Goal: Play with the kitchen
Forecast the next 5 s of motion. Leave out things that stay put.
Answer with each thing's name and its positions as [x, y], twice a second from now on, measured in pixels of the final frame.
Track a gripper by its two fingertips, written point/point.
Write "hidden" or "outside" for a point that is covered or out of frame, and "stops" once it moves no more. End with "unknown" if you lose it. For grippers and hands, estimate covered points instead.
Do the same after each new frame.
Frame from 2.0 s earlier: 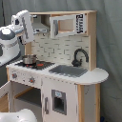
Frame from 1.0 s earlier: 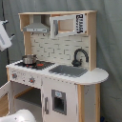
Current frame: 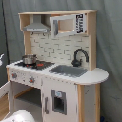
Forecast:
white robot gripper: [0, 43]/[3, 55] [0, 51]/[3, 63] [0, 57]/[5, 68] [0, 62]/[6, 73] [0, 70]/[8, 80] [0, 72]/[9, 82] [0, 72]/[3, 82] outside outside outside outside

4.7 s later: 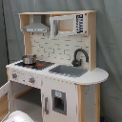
white oven door with window: [1, 108] [1, 108] [1, 108] [1, 108] [1, 108] [1, 108] [1, 108] [2, 109] [8, 110] [16, 110] [23, 108]
white robot gripper: outside outside outside outside outside outside outside outside outside [16, 97]/[16, 109] [27, 94]/[27, 105]

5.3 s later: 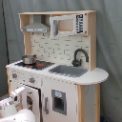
white robot gripper: [30, 92]/[31, 104] [21, 89]/[22, 101] [18, 86]/[20, 99] [16, 84]/[19, 97] [15, 81]/[19, 93] [14, 78]/[19, 89] [15, 76]/[21, 87] [17, 76]/[23, 86] [20, 77]/[27, 87] [24, 77]/[31, 87] [28, 77]/[35, 87]

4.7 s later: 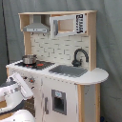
white robot gripper: [26, 78]/[34, 87] [29, 77]/[36, 86] [29, 76]/[36, 85] [29, 76]/[36, 84] [29, 76]/[35, 83] [30, 78]/[35, 82] [30, 79]/[34, 81] [30, 79]/[34, 81] [30, 79]/[34, 81] [30, 80]/[34, 80] [30, 81]/[34, 80]

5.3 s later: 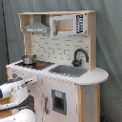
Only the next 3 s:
white robot gripper: [30, 81]/[34, 79] [30, 81]/[34, 79] [30, 81]/[34, 79] [29, 81]/[35, 79] [27, 80]/[36, 80] [26, 78]/[36, 81] [22, 75]/[33, 79]

